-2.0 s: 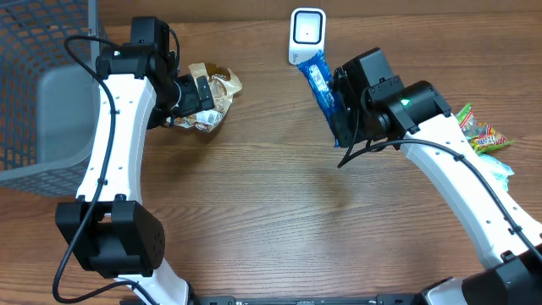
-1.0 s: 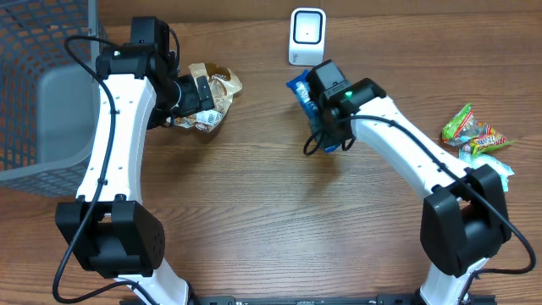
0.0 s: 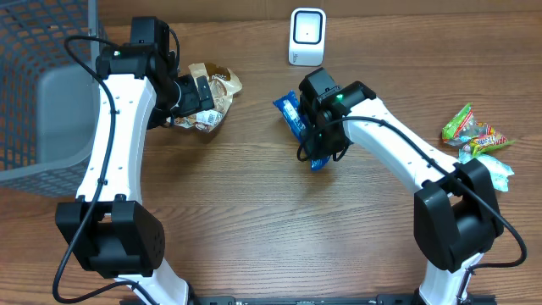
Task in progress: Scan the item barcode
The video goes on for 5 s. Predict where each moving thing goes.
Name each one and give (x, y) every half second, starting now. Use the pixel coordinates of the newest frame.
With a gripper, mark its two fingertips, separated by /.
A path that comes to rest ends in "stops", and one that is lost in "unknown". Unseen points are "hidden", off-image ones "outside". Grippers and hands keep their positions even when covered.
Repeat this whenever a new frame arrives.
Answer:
blue Oreo cookie pack: (302, 130) (305, 134) (306, 137) (306, 137) (306, 137) (305, 137) (298, 134) (295, 90) (294, 44) (303, 42) (305, 47)
robot's right gripper: (319, 155)/(322, 154) (315, 160)/(328, 154) (311, 144)/(318, 139) (302, 148)/(315, 134) (305, 144)/(317, 132) (310, 146)/(316, 139) (306, 149)/(310, 146) (298, 98)/(300, 97) (292, 31)/(293, 30) (307, 45)/(307, 45) (306, 55)/(306, 55)

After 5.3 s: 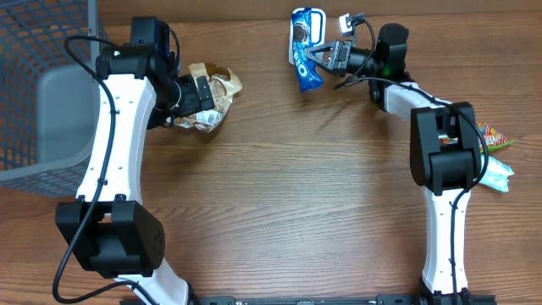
blue Oreo cookie pack: (305, 50) (305, 56) (303, 49) (299, 69) (296, 79) (296, 84) (314, 93) (384, 115) (439, 141) (449, 161) (440, 169)
robot's right gripper: (307, 53)/(307, 54) (307, 58)/(307, 58) (307, 52)/(307, 52) (300, 71)/(300, 71) (291, 82)/(291, 82) (294, 78)/(294, 78) (311, 99)/(312, 99) (401, 124)/(403, 124) (452, 145)/(453, 145) (441, 142)/(479, 157) (376, 90)/(402, 94)

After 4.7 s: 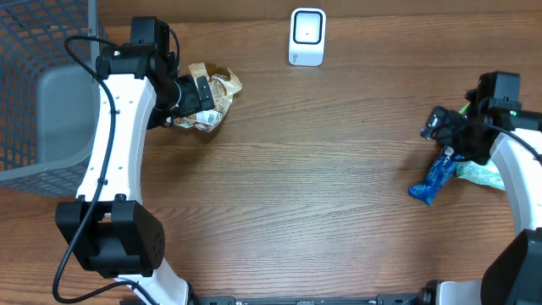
beige snack pouch: (206, 97) (206, 97) (206, 97) (206, 97) (206, 100) (215, 107) (262, 117) (260, 82) (270, 72) (277, 79) (283, 89)
robot's left gripper: (168, 120)/(208, 105) (168, 120)/(208, 105) (172, 108)/(211, 93) (169, 94)/(208, 81) (190, 102)/(221, 103) (218, 111)/(219, 111) (273, 124)/(273, 124) (266, 83)/(266, 83) (274, 73)/(274, 73) (281, 79)/(281, 79) (284, 91)/(284, 91)
robot's right gripper: (420, 131)/(460, 147) (344, 92)/(367, 90) (323, 99)/(352, 104) (353, 107)/(384, 116) (354, 114)/(385, 123) (354, 119)/(385, 126) (356, 124)/(388, 132) (366, 124)/(398, 133) (366, 131)/(398, 140) (366, 131)/(398, 139) (352, 129)/(383, 134)

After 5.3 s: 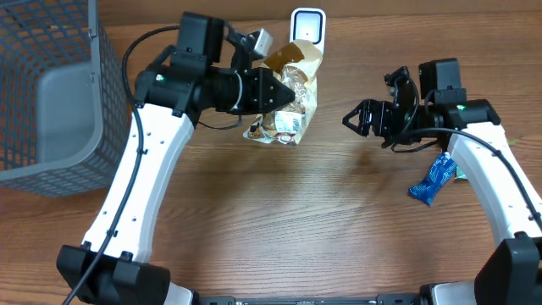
beige snack pouch: (287, 94) (286, 92) (299, 99) (291, 95) (290, 95) (298, 99) (320, 96) (320, 72) (305, 37) (300, 30) (295, 30)
robot's left gripper: (287, 95)/(287, 95) (289, 84)/(289, 84) (294, 98)/(294, 98) (285, 83)/(285, 83) (291, 87)/(291, 87) (291, 87)/(291, 87) (256, 80)/(258, 79) (209, 102)/(241, 86) (199, 102)/(233, 86) stops
robot's right gripper: (345, 125)/(372, 129) (347, 116)/(349, 112) (340, 107)/(336, 96) (328, 91)/(327, 87) (301, 96)/(304, 92) (285, 102)/(287, 99) (313, 112)/(319, 112) (323, 46)/(333, 43) (311, 34)/(317, 30) (313, 29)/(318, 24) (303, 33)/(307, 28)

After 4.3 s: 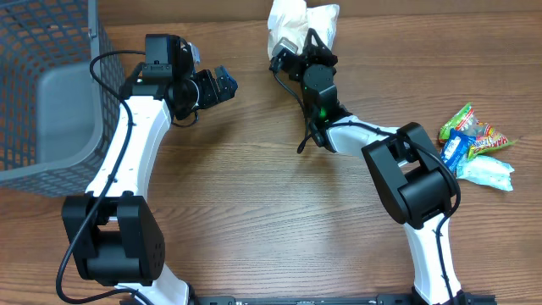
beige snack pouch: (302, 30) (297, 30) (294, 29) (293, 28) (308, 25) (312, 40) (430, 57) (492, 97) (462, 124) (407, 125) (391, 122)
robot's right gripper: (310, 39)/(314, 33) (308, 29)/(313, 23) (300, 35)/(304, 29) (302, 30)/(306, 25) (311, 35)/(317, 31) (314, 61)/(320, 56) (420, 72)/(432, 72) (494, 109)/(501, 114) (467, 120)/(480, 132) (477, 109)/(502, 126) (456, 127)/(486, 140)

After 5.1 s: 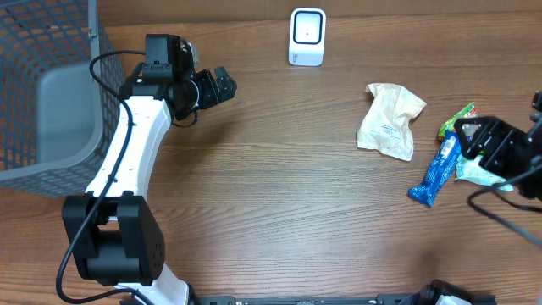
robot's left gripper: (198, 102)/(232, 86) (198, 102)/(232, 86) (198, 102)/(232, 86) (198, 102)/(232, 86) (198, 102)/(232, 86) (198, 102)/(232, 86) (198, 102)/(232, 86) (198, 102)/(232, 86) (177, 101)/(216, 86) (143, 91)/(197, 93) (159, 152)/(209, 159)
robot's right gripper: (455, 131)/(487, 143) (446, 186)/(497, 196) (462, 164)/(523, 166) (424, 163)/(484, 147) (404, 172)/(454, 163) (402, 176)/(449, 171) stops

